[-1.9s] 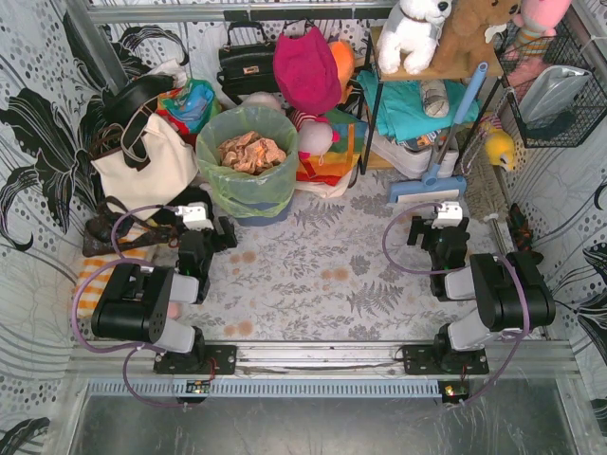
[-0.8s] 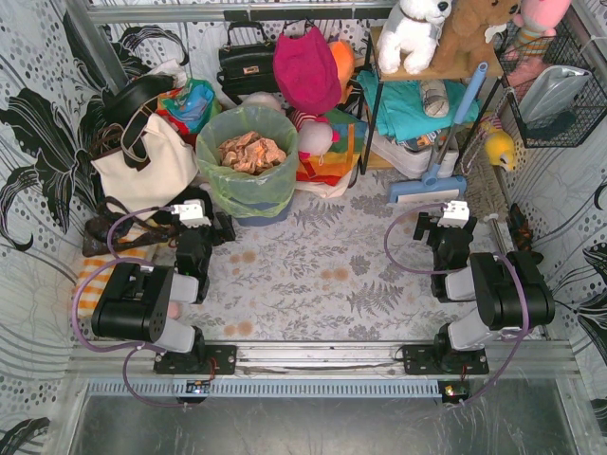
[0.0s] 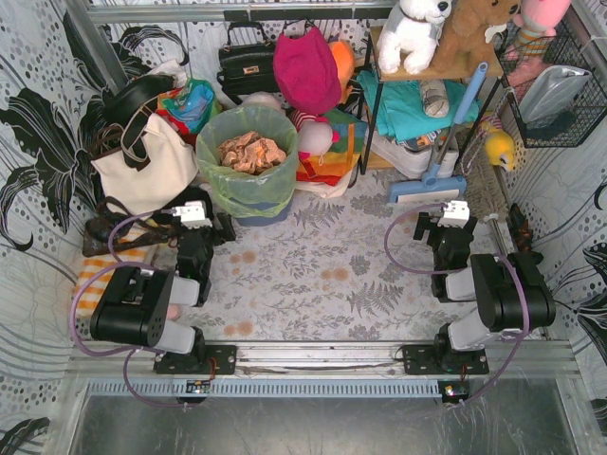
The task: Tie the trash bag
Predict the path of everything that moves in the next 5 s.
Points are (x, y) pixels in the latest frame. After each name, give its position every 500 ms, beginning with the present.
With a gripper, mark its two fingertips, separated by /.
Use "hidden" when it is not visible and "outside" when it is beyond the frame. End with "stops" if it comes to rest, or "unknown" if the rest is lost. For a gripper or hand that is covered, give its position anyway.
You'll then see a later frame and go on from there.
green trash bag with crumpled paper: (248, 161) (248, 161) (248, 161) (248, 161) (248, 161) (248, 161) (248, 161) (247, 162) (247, 169) (274, 192) (308, 218)
blue trash bin: (249, 168) (249, 168) (249, 168) (249, 168) (249, 168) (249, 168) (249, 168) (249, 169) (249, 177) (275, 198) (307, 222)
robot's left gripper: (197, 215)/(227, 211) (197, 210)/(229, 206) (173, 204)/(206, 190) (171, 228)/(204, 214) (172, 234)/(205, 221) (176, 235)/(209, 223) (178, 235)/(211, 224) (177, 235)/(210, 224) (178, 236)/(212, 225) (174, 235)/(207, 224) (190, 213)/(222, 201)
robot's right gripper: (425, 216)/(457, 219) (429, 210)/(463, 213) (411, 168)/(442, 172) (346, 166)/(371, 178) (298, 171)/(321, 186) (276, 162)/(292, 174) (278, 154)/(289, 164) (283, 159)/(290, 164) (291, 159)/(294, 161) (310, 169)/(310, 169) (359, 195)/(359, 195)

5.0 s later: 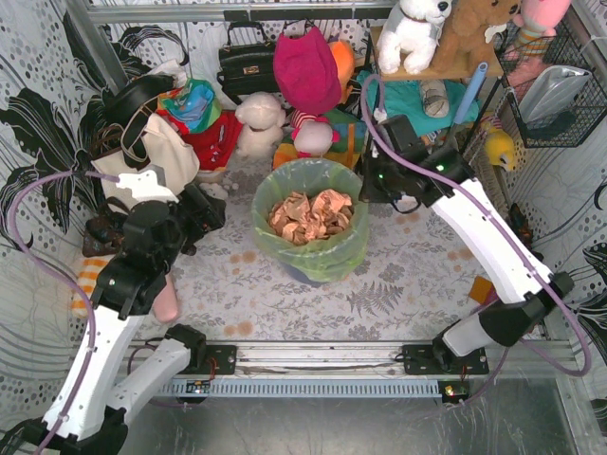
green trash bag with crumpled paper: (310, 220) (309, 233) (308, 238) stops
blue trash bin: (309, 224) (309, 239) (308, 245) stops
robot's left gripper: (191, 213)/(223, 201) (206, 226)/(237, 216) (207, 242)/(236, 230) (218, 264)/(243, 251) (231, 270)/(250, 256) (243, 275)/(260, 262) (251, 275)/(263, 266) (255, 267)/(259, 263) (260, 261)/(260, 261) stops
robot's right gripper: (361, 196)/(361, 196) (355, 205)/(355, 205) (334, 194)/(353, 184) (349, 181)/(381, 170) (362, 183)/(397, 175) (362, 188)/(397, 182) (374, 198)/(410, 197) (375, 232)/(404, 239) (359, 251)/(375, 261) (356, 266)/(362, 270) (356, 266)/(356, 266)

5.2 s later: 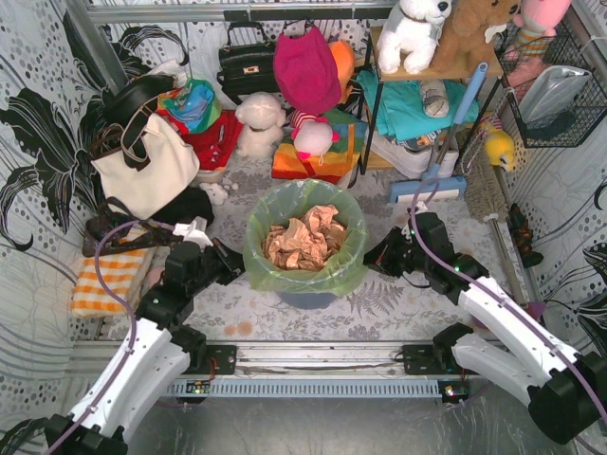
robot's left gripper: (256, 259)/(256, 259) (253, 254)/(253, 254) (250, 255)/(250, 255) (247, 249)/(247, 249) (238, 236)/(238, 236) (231, 230)/(231, 230) (240, 226)/(240, 226) (251, 238)/(251, 238) (259, 247)/(259, 247) stops
robot's right gripper: (358, 259)/(358, 259) (351, 234)/(351, 234) (353, 228)/(353, 228) (363, 235)/(363, 235) (368, 219)/(368, 219) (371, 220)/(371, 220) (368, 219)/(368, 219) (362, 219)/(362, 219) (345, 214)/(345, 214) (336, 207)/(336, 207) (333, 202)/(333, 202)

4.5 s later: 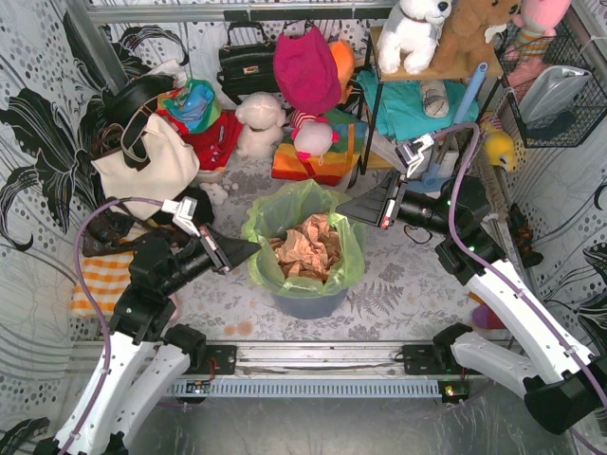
green trash bag with crumpled paper: (304, 239) (305, 240) (306, 240) (307, 240) (308, 238) (309, 232) (309, 223) stops
robot's left gripper: (261, 245)/(261, 245) (263, 245)/(263, 245) (267, 259)/(267, 259) (265, 250)/(265, 250) (266, 218)/(266, 218) (270, 186)/(270, 186) (278, 163)/(278, 163) (269, 162)/(269, 162) (274, 159)/(274, 159) (272, 140)/(272, 140) (265, 176)/(265, 176)
robot's right gripper: (336, 207)/(336, 207) (333, 203)/(333, 203) (331, 224)/(331, 224) (333, 215)/(333, 215) (337, 194)/(337, 194) (351, 168)/(351, 168) (361, 156)/(361, 156) (344, 158)/(344, 158) (332, 148)/(332, 148) (332, 135)/(332, 135) (352, 163)/(352, 163)

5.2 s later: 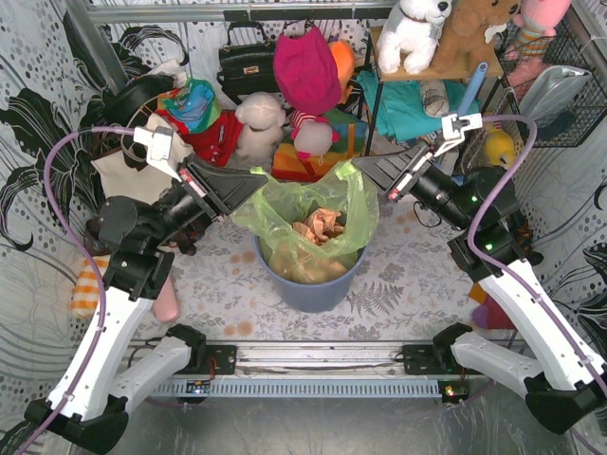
green trash bag with crumpled paper: (307, 224) (305, 212) (306, 210) (307, 210) (309, 211) (309, 212) (310, 209) (303, 206) (302, 196) (303, 201) (303, 202)
robot's left gripper: (264, 174)/(264, 174) (235, 149)/(235, 149) (234, 147)/(241, 162) (219, 142)/(234, 141) (233, 148)/(244, 144) (247, 145)/(251, 142) (245, 132)/(245, 132) (212, 144)/(212, 144) (232, 113)/(232, 113) (240, 134)/(240, 134) (240, 149)/(240, 149)
robot's right gripper: (354, 157)/(354, 157) (367, 123)/(367, 123) (356, 143)/(362, 136) (350, 156)/(361, 153) (351, 148)/(358, 146) (352, 144)/(352, 144) (359, 130)/(359, 130) (374, 127)/(374, 127) (362, 85)/(362, 85) (344, 112)/(344, 112) (350, 132)/(350, 132)

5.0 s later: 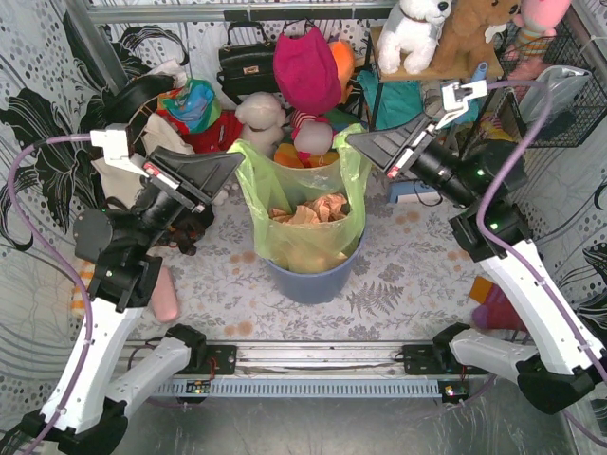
robot's left gripper: (240, 150)/(240, 150) (239, 129)/(239, 129) (241, 130)/(241, 130) (239, 151)/(239, 151) (237, 130)/(237, 130) (225, 134)/(228, 139) (206, 96)/(208, 108) (265, 86)/(264, 92) (313, 106)/(313, 116) (336, 129)/(345, 152) (341, 131)/(353, 171)
robot's right gripper: (349, 134)/(349, 134) (349, 111)/(349, 111) (343, 115)/(343, 115) (341, 139)/(341, 139) (351, 107)/(351, 107) (343, 127)/(344, 126) (355, 126)/(357, 125) (359, 135)/(362, 135) (363, 136)/(363, 136) (368, 128)/(368, 128) (368, 131)/(368, 131)

